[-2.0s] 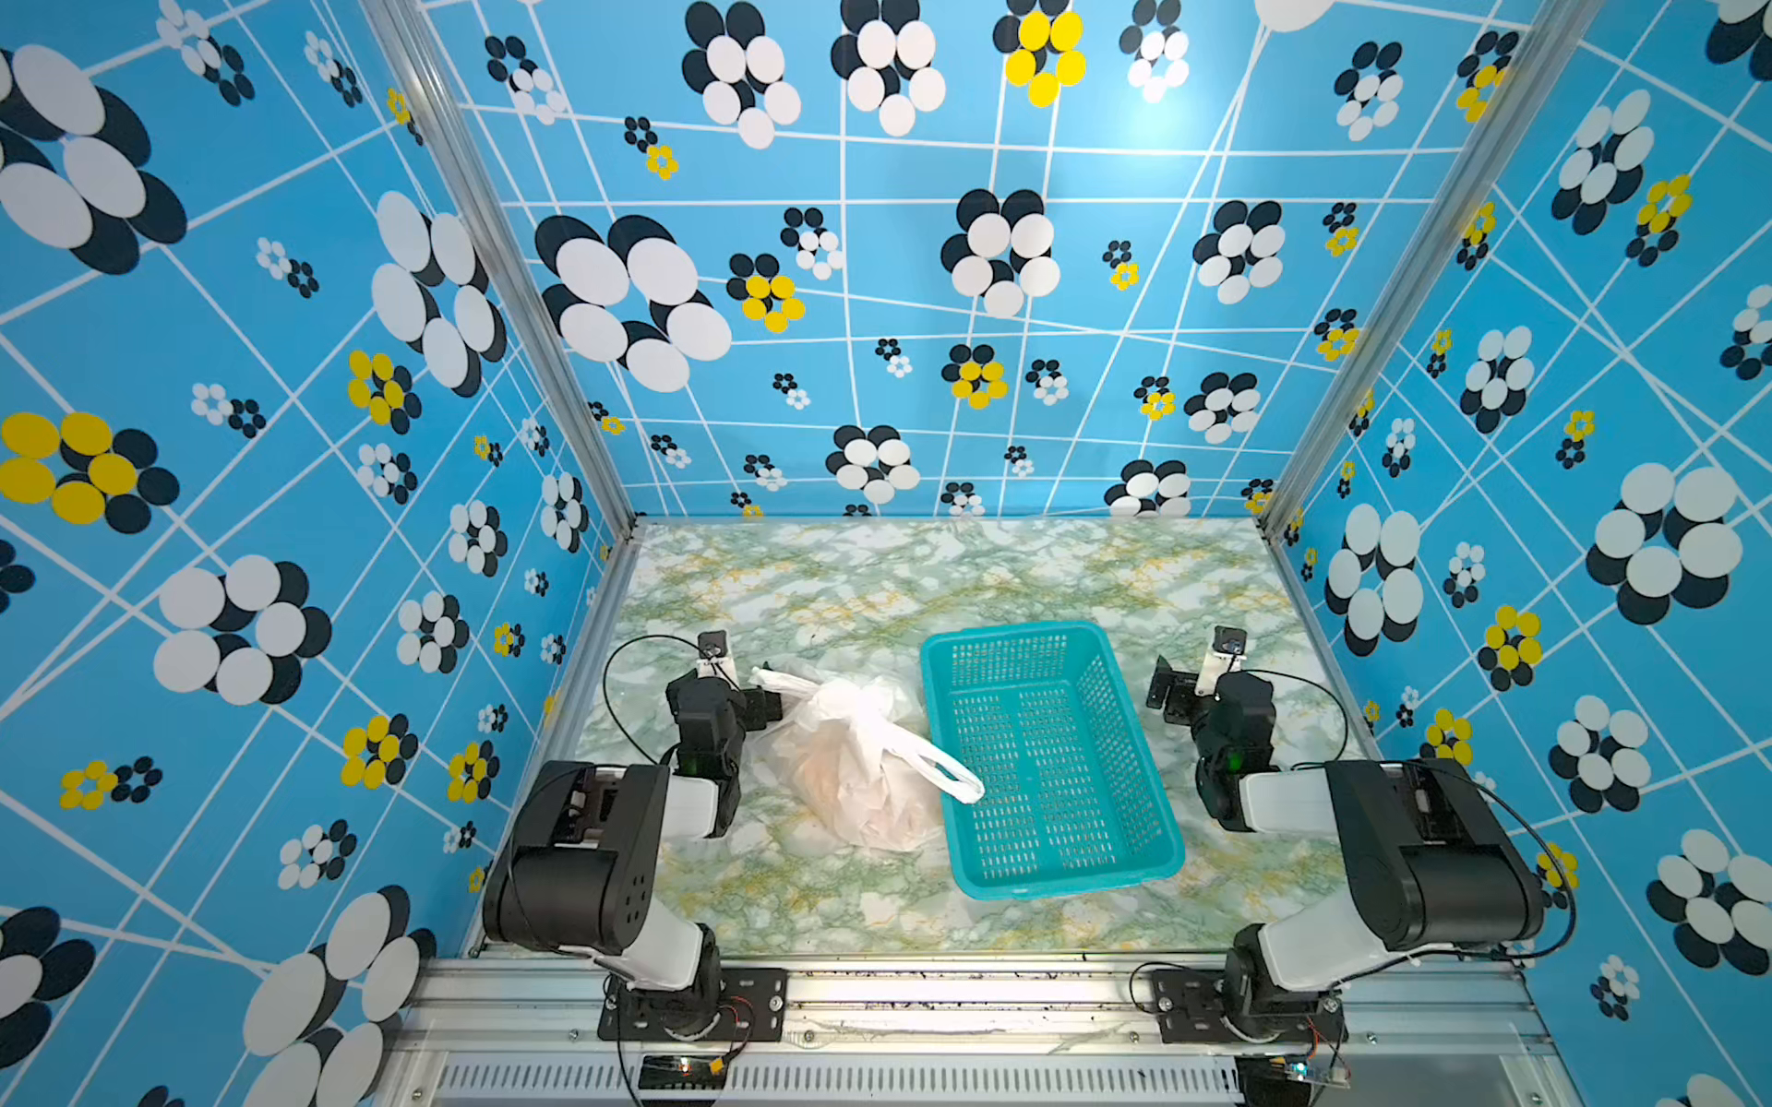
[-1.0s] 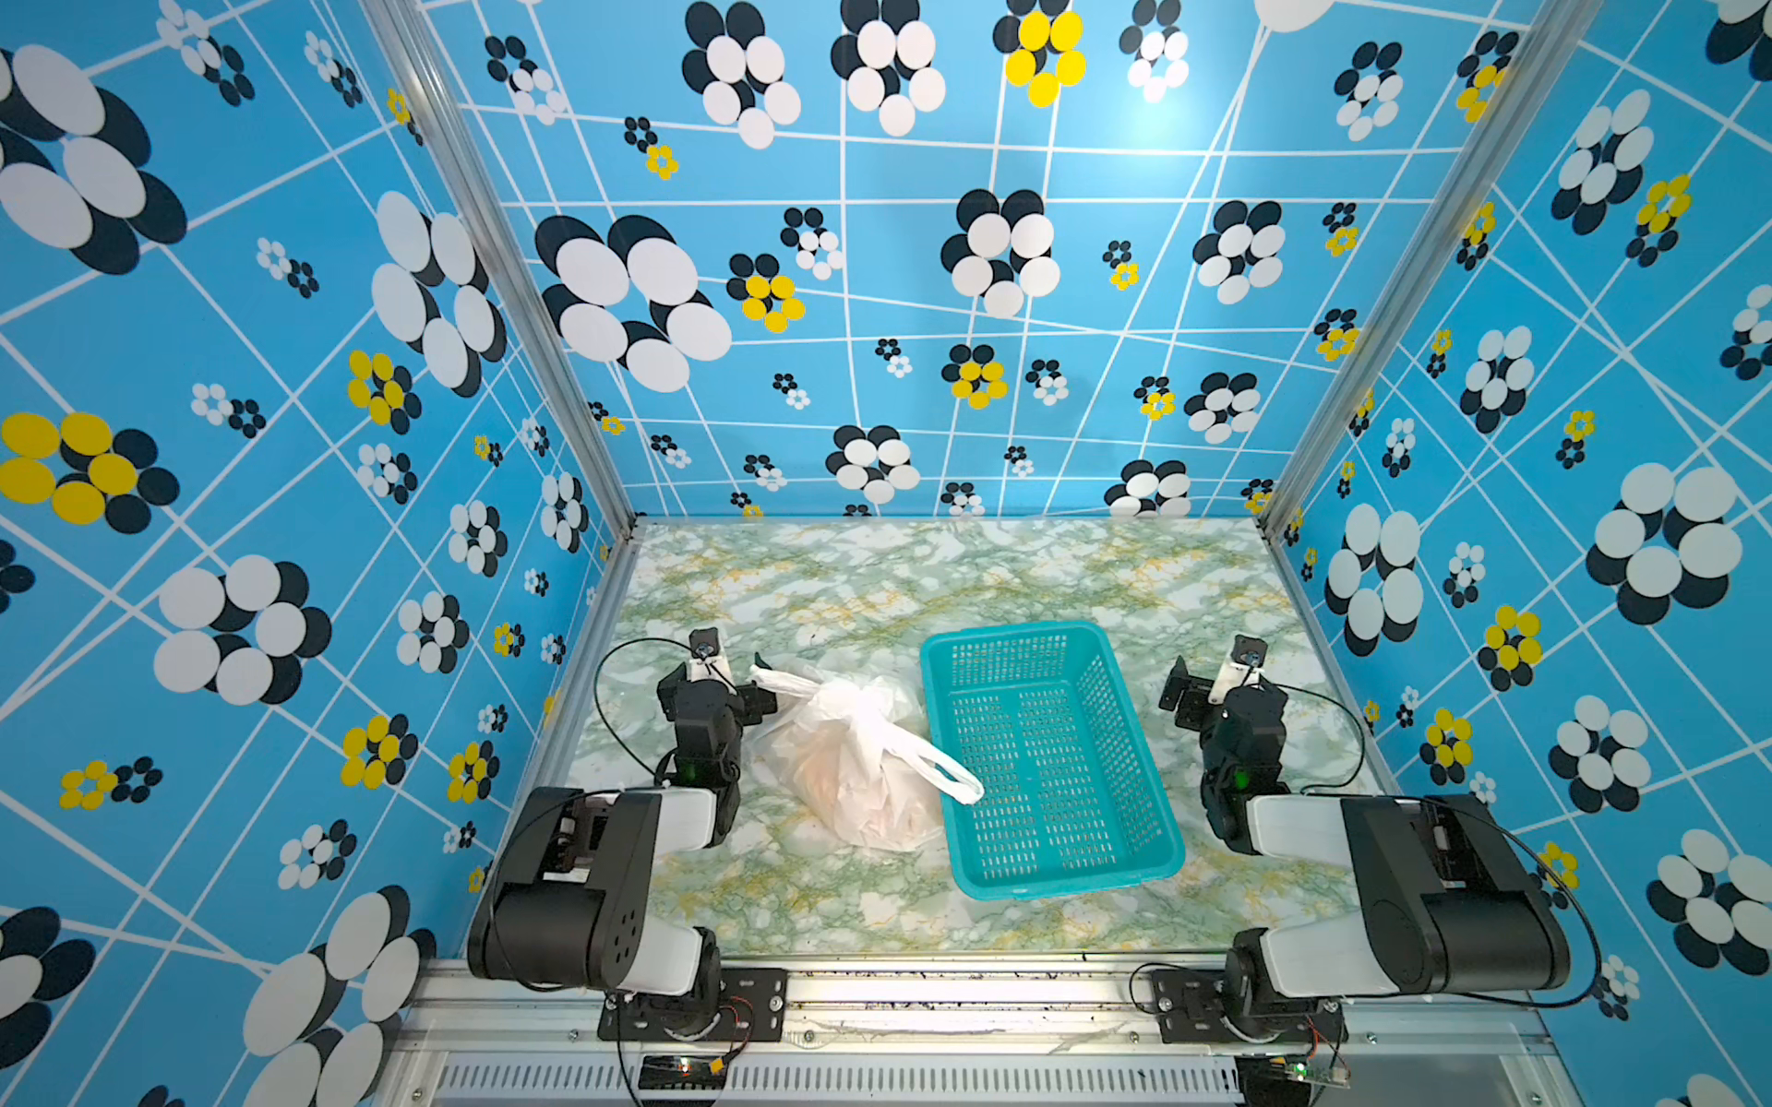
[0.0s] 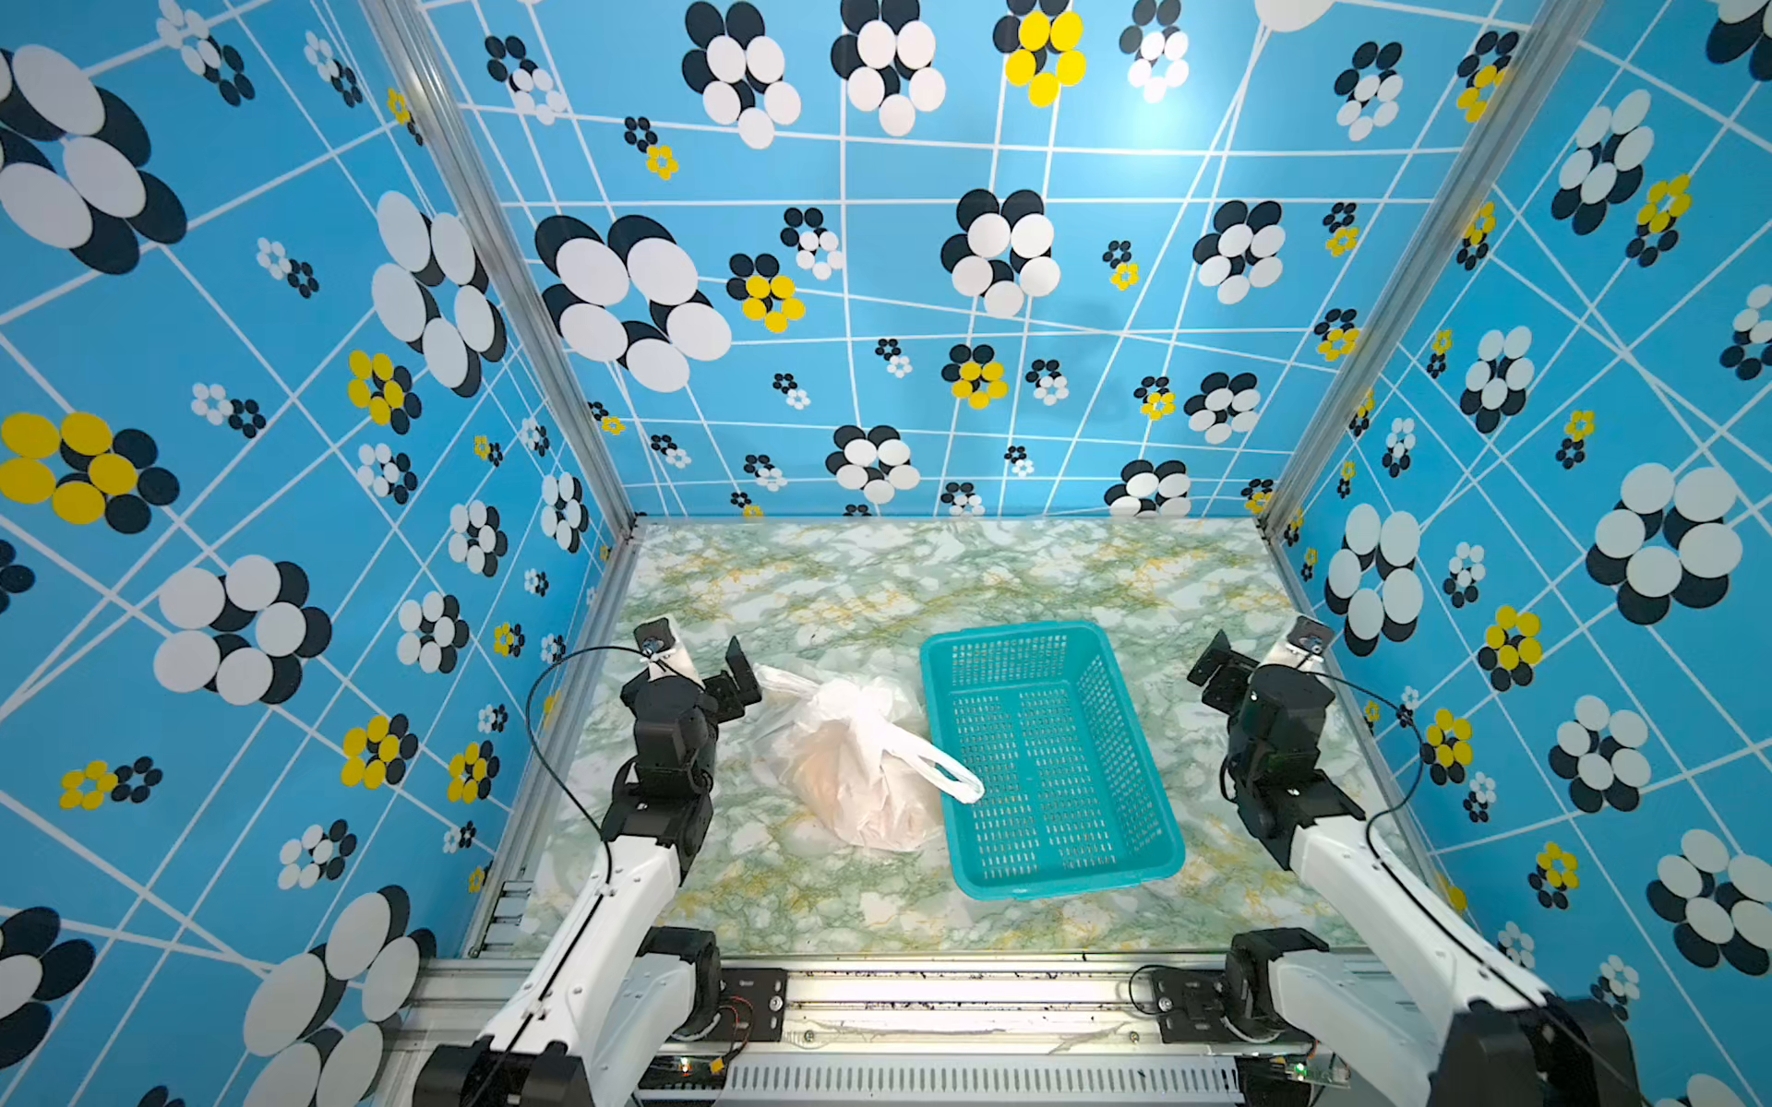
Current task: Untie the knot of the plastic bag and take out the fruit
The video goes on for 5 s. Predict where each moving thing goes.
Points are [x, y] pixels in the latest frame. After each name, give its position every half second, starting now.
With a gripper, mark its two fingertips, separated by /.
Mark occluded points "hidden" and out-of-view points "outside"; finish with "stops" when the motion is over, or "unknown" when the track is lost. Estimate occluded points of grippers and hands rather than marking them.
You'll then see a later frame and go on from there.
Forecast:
white plastic bag: [861, 758] [861, 758] [861, 758] [867, 750] [880, 730] [881, 722] [878, 727] [881, 738] [889, 751] stops
teal plastic basket: [1047, 756] [1047, 756] [1047, 756] [1068, 748] [1122, 730] [1143, 722] stops
robot's left gripper: [663, 662]/[736, 642] [668, 698]/[719, 666] [694, 713]/[737, 682] [727, 703]/[771, 677] [737, 697]/[784, 675] [736, 698]/[786, 676] [730, 697]/[783, 676] [755, 678]/[810, 665] [839, 679]/[890, 686] [862, 711]/[904, 699] [861, 722]/[903, 700]
robot's right gripper: [1220, 635]/[1293, 667] [1071, 649]/[1128, 646] [846, 745]/[884, 722] [852, 830]/[884, 811] [950, 755]/[994, 749] [901, 724]/[972, 699] [873, 699]/[926, 680] [927, 712]/[928, 712] [937, 740]/[937, 740] [928, 740]/[929, 739] [918, 748]/[919, 747]

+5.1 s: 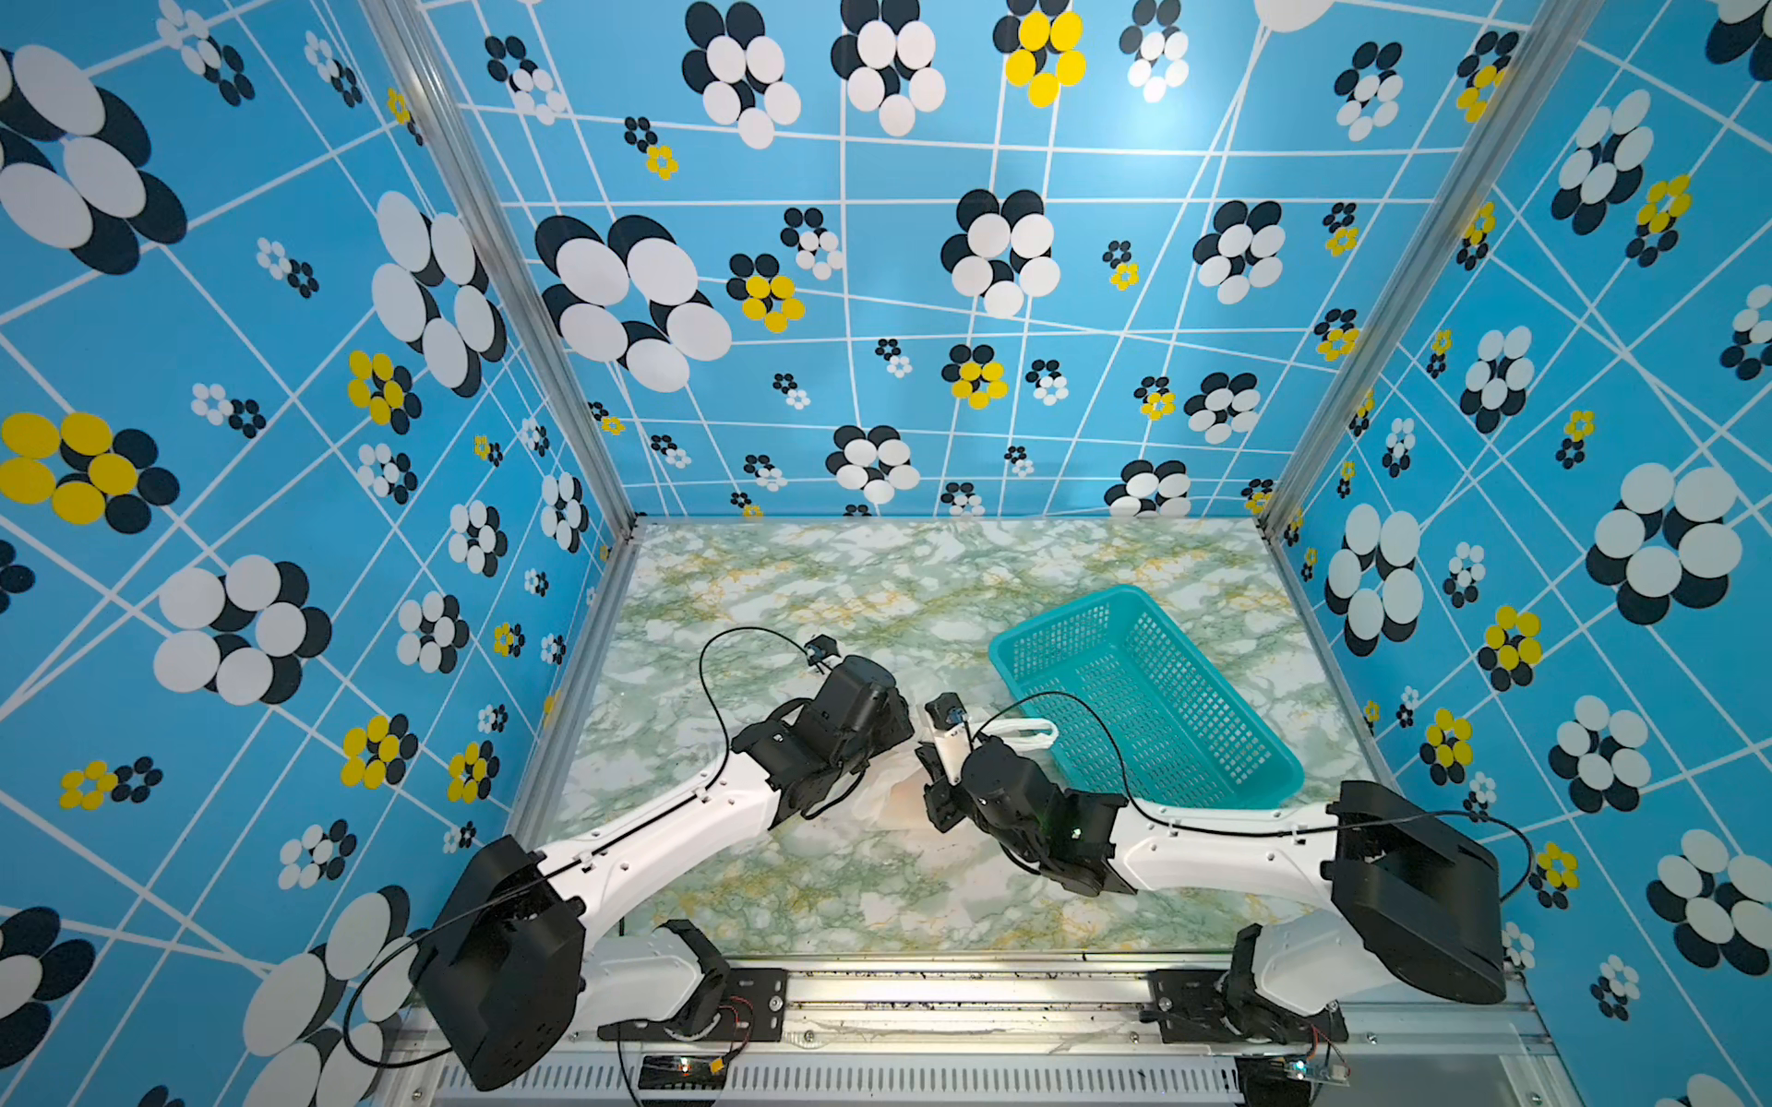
white plastic bag: [889, 758] [888, 756] [878, 744] [872, 741] [869, 739] [869, 739] [869, 736] [861, 735] stops
robot's left gripper: [871, 722]/[906, 704] [867, 678]/[868, 678] [782, 663]/[783, 663] [755, 677]/[760, 672] [768, 713]/[819, 671] [790, 713]/[828, 678] [816, 684]/[818, 683] [775, 688]/[776, 687] [731, 702]/[777, 660] [764, 714]/[826, 715] [781, 744]/[851, 767]
robot's right gripper: [916, 750]/[916, 749] [927, 746]/[928, 746] [967, 738]/[968, 738] [972, 742]/[995, 735] [915, 726]/[979, 692] [895, 708]/[921, 694] [933, 703]/[935, 702] [990, 701]/[1000, 700] [950, 720]/[1006, 692] [908, 678]/[967, 643] [931, 632]/[932, 632]

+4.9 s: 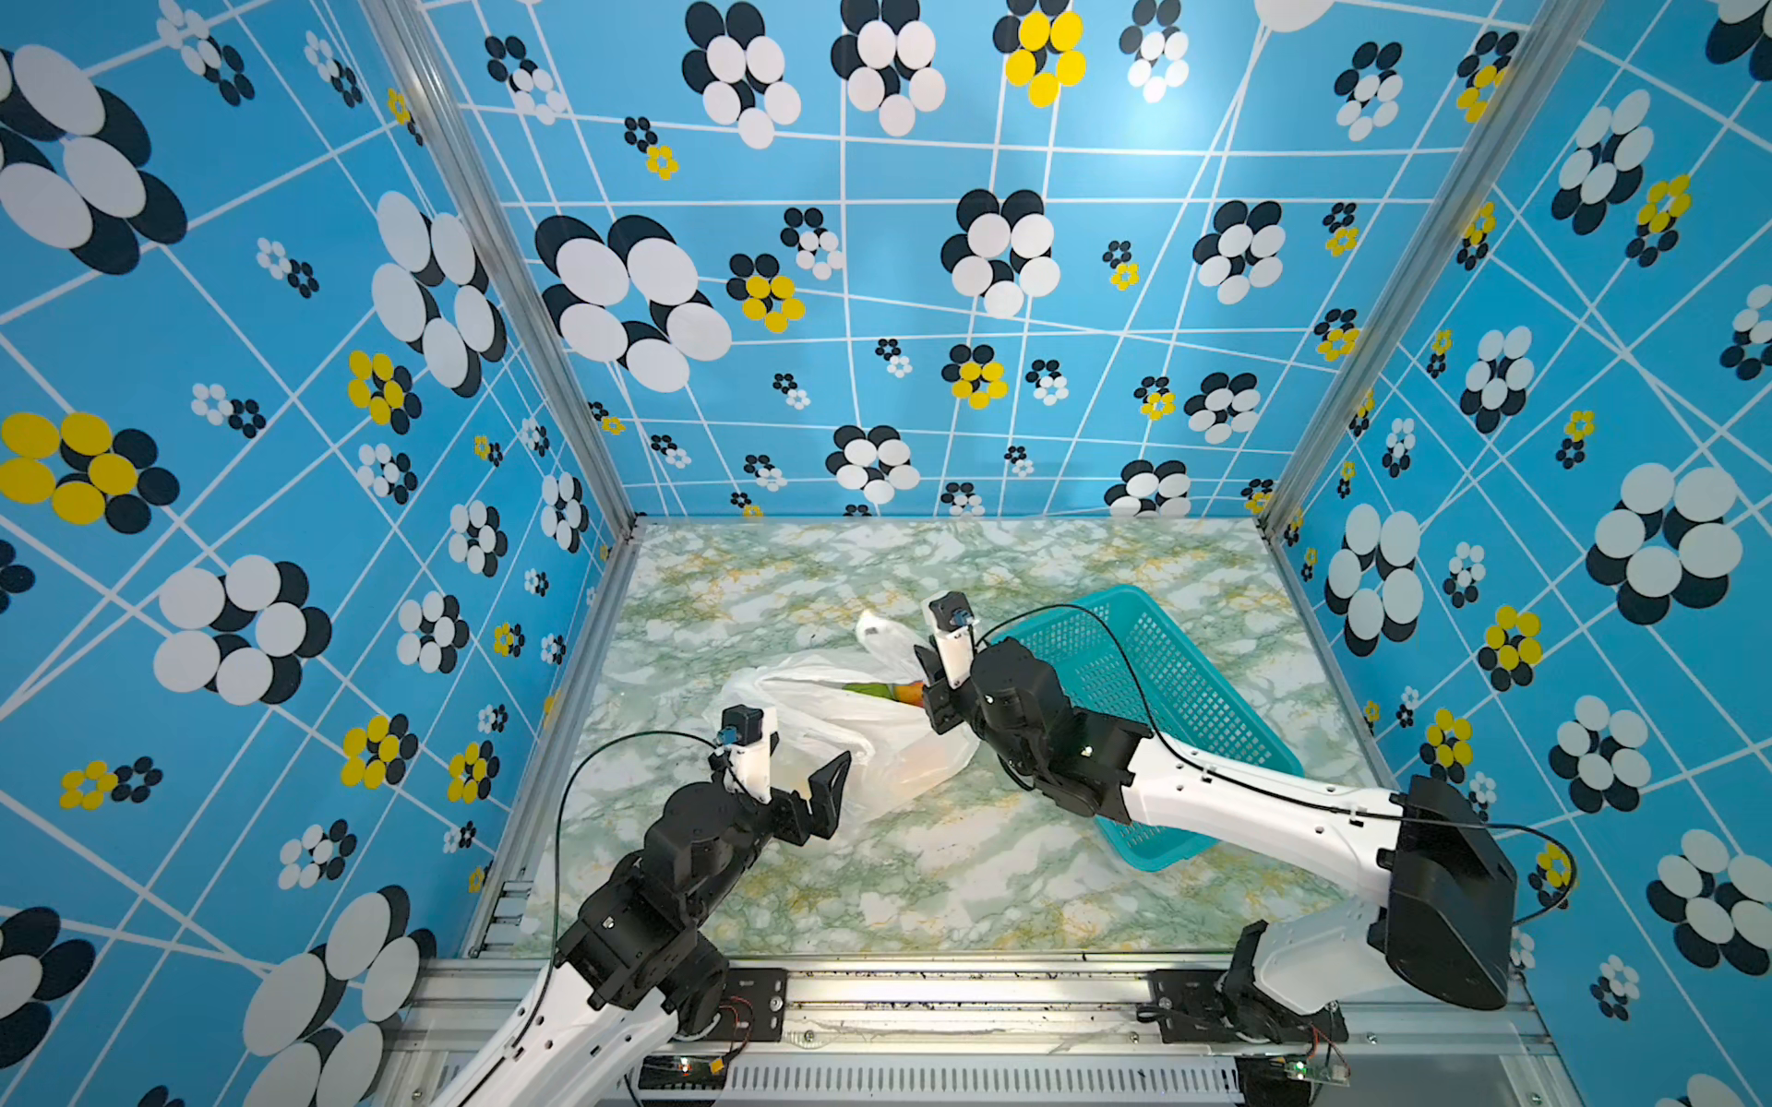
white plastic bag: [850, 733] [858, 722] [856, 722] [856, 722] [856, 722] [856, 725] [856, 722] [845, 664] [851, 639] [864, 625] [847, 614]
green and orange mango: [891, 695] [894, 686] hidden hidden hidden hidden [883, 692] hidden hidden [831, 648] [795, 653]
robot's left gripper: [780, 737]/[849, 756] [805, 742]/[875, 782] [793, 679]/[862, 701] [732, 656]/[806, 662] [700, 632]/[785, 631] [721, 621]/[777, 622] [754, 610]/[755, 610] [734, 499]/[735, 499] [751, 542]/[752, 542] [813, 681]/[826, 684] [727, 666]/[804, 668]
robot's right gripper: [916, 649]/[929, 641] [965, 607]/[966, 607] [971, 619]/[972, 619] [983, 633]/[984, 633] [976, 636]/[978, 636] [948, 630]/[991, 623] [934, 594]/[938, 593] [926, 487]/[927, 487] [918, 483]/[918, 483] [951, 594]/[992, 595] [920, 687]/[974, 638]

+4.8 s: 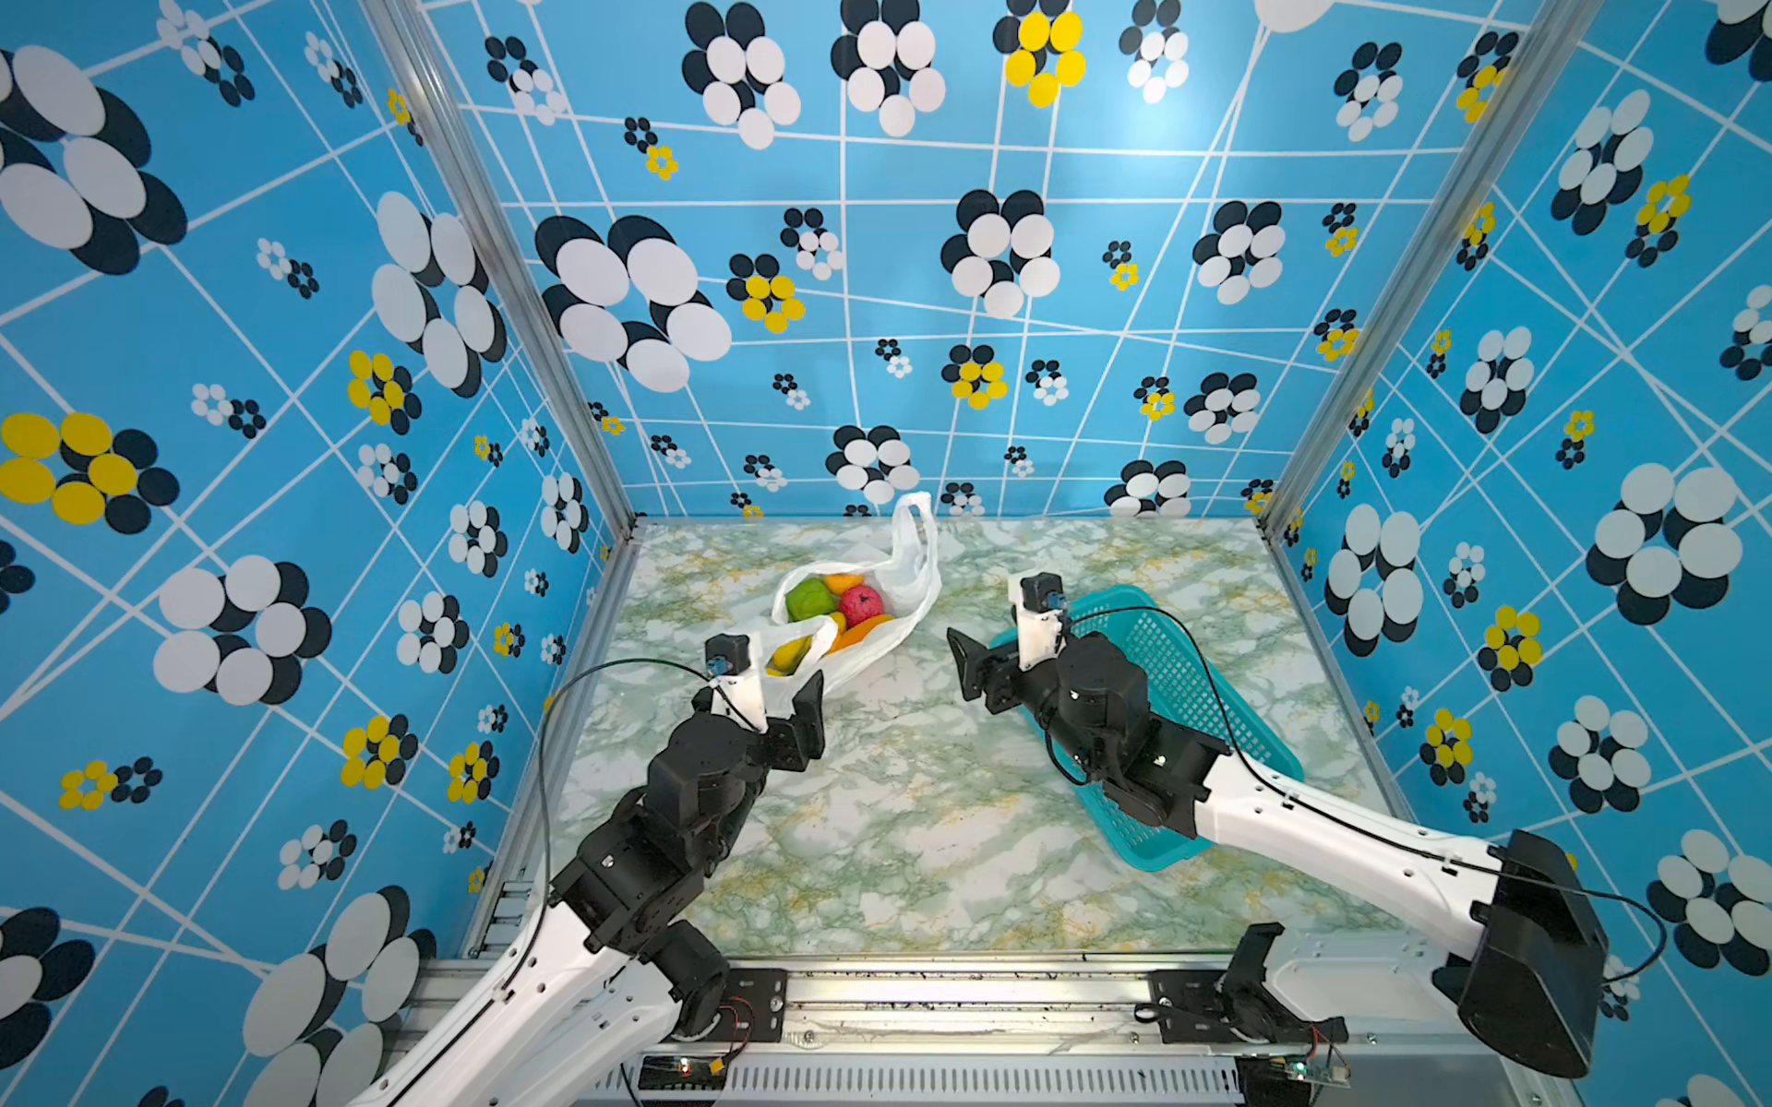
white plastic bag: [847, 614] [845, 614] [844, 615] [832, 630] [825, 640] [827, 648] [859, 682] [878, 694] stops
robot's left gripper: [757, 670]/[821, 675] [692, 664]/[773, 647] [627, 638]/[715, 607] [679, 604]/[757, 575] [759, 614]/[833, 602] [798, 574]/[811, 573] [881, 556]/[883, 556] [877, 595]/[878, 595] [882, 616]/[883, 616] [889, 617]/[890, 617] [895, 621]/[897, 621]
robot's right gripper: [949, 632]/[1009, 611] [881, 712]/[920, 649] [843, 691]/[871, 625] [854, 707]/[862, 682] [858, 711]/[863, 698] [865, 729]/[865, 729] [898, 785]/[899, 784] [903, 840]/[921, 805] [912, 764]/[939, 738] [838, 813]/[880, 764] [838, 813]/[891, 759]

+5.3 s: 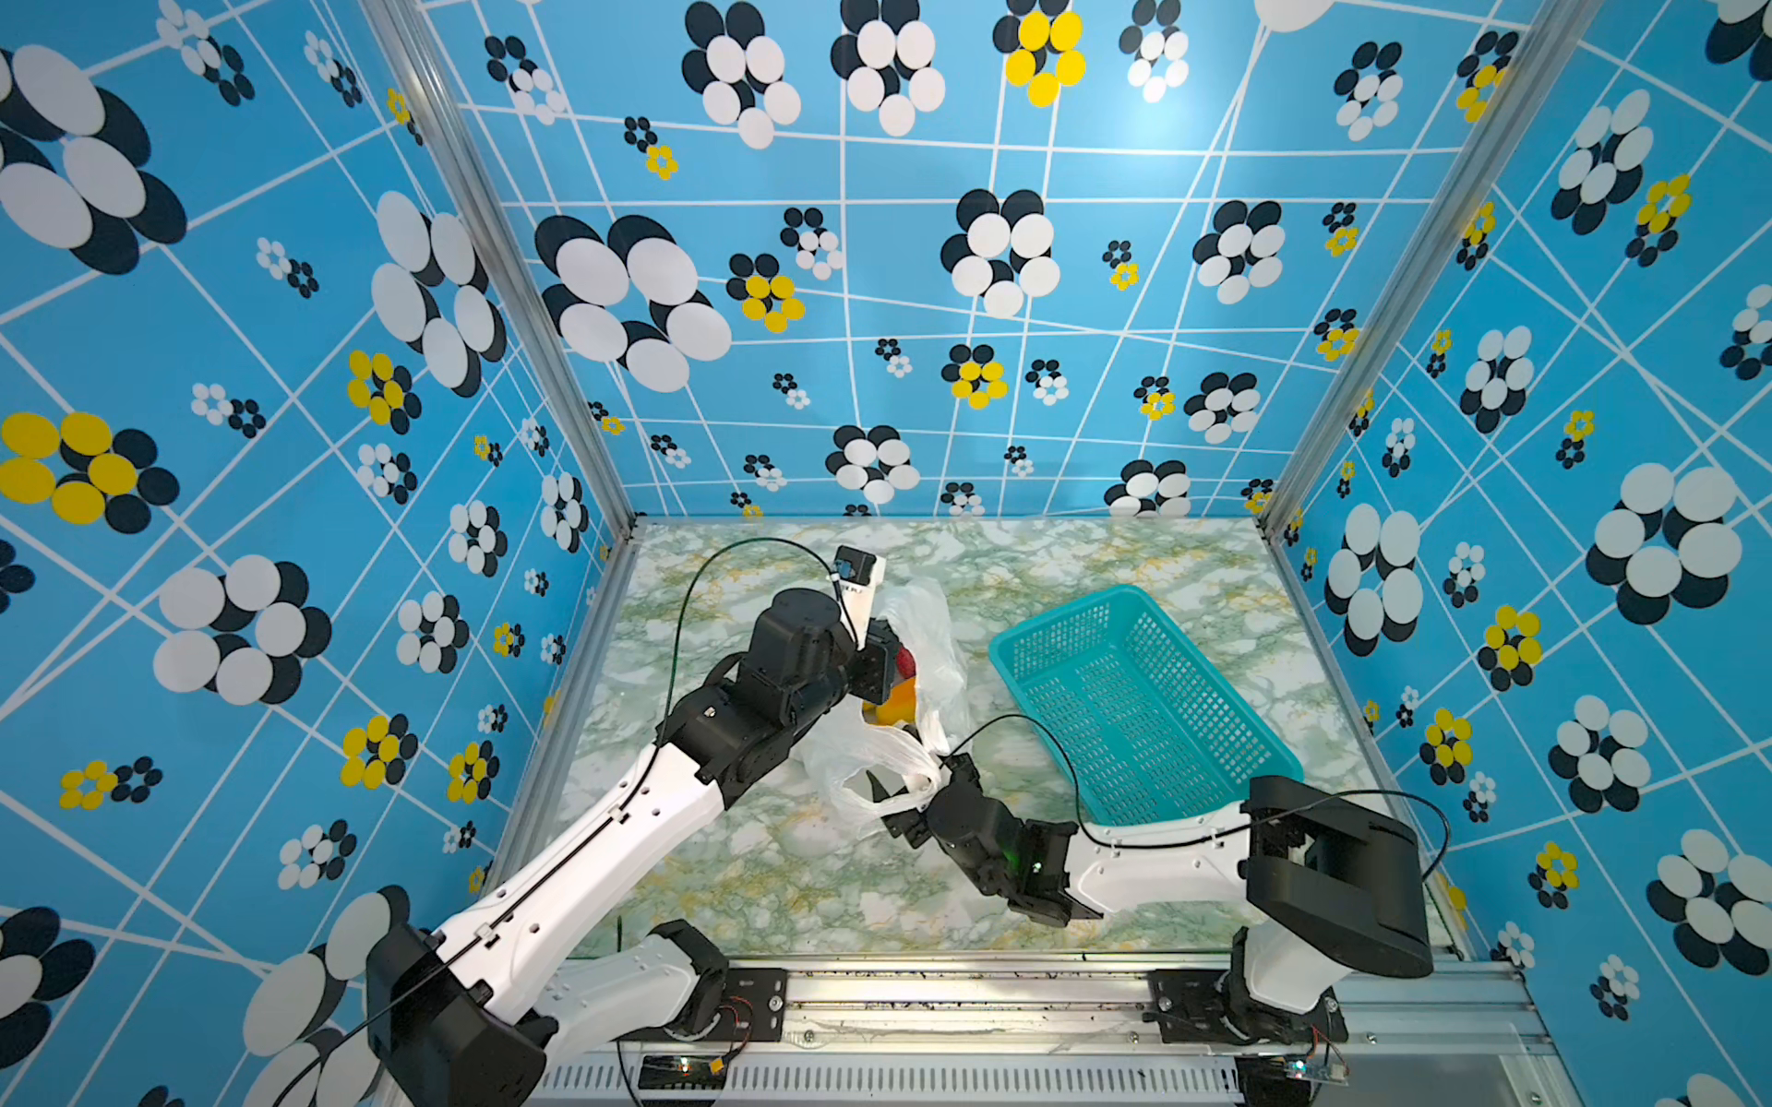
green and orange mango: hidden hidden hidden [846, 743] [856, 742] [914, 711] [1017, 681] [1109, 668] [1149, 647] [1105, 645] hidden
robot's left gripper: [894, 626]/[895, 626] [893, 627]/[894, 627] [891, 626]/[893, 626] [885, 622]/[886, 623] [875, 618]/[876, 618] [870, 619]/[871, 620] [865, 620]/[867, 620] [846, 592]/[848, 592] stops
robot's right gripper: [870, 773]/[918, 736] [830, 759]/[887, 716] [817, 759]/[868, 717] [840, 765]/[854, 752] [849, 767]/[863, 753] [927, 743]/[943, 732] [1018, 719]/[1038, 712] [1121, 708]/[1141, 705] [1138, 696]/[1156, 700] [1086, 689]/[1101, 694] [1054, 671]/[1089, 685]

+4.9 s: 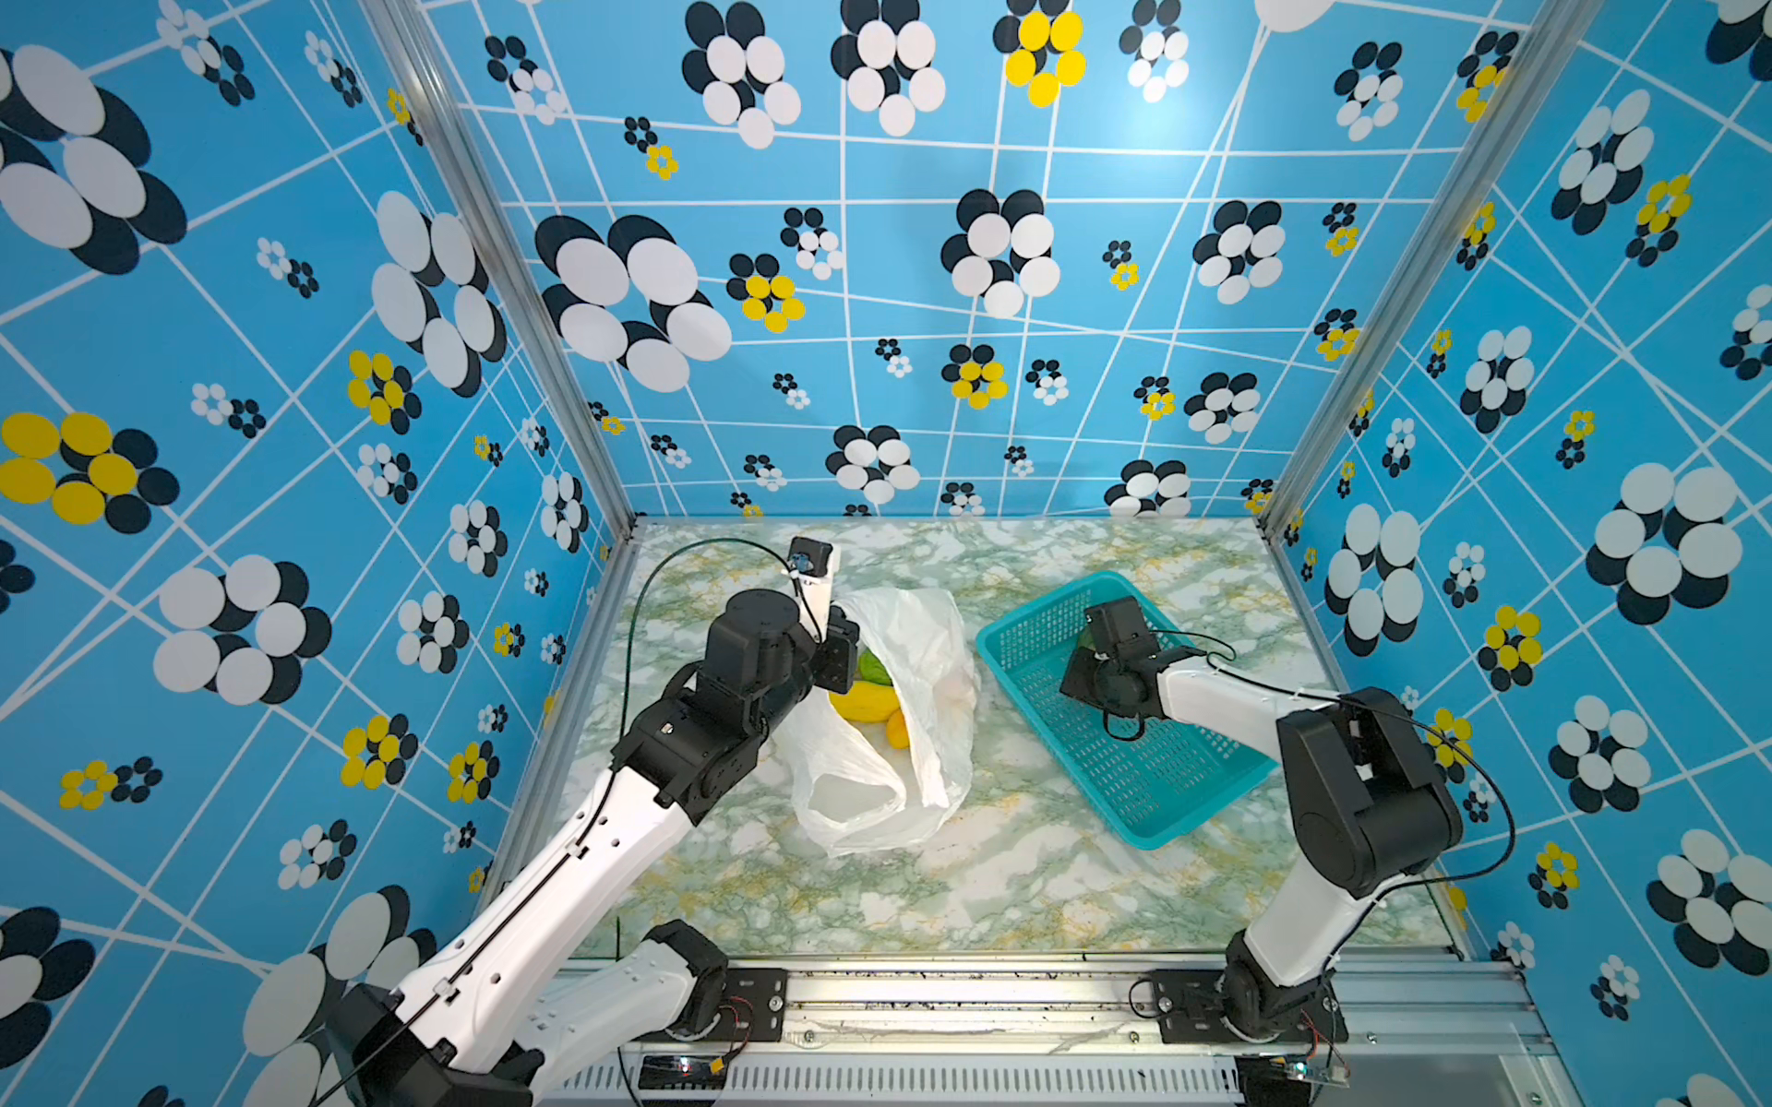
robot's right gripper: [1065, 677]/[1094, 688] [1039, 659]/[1079, 676] [1027, 664]/[1052, 657] [935, 815]/[946, 790] [892, 856]/[895, 848] [905, 774]/[912, 766] [925, 741]/[957, 733] [862, 785]/[917, 755] [899, 722]/[964, 697] [940, 742]/[1000, 711] [857, 779]/[909, 729]

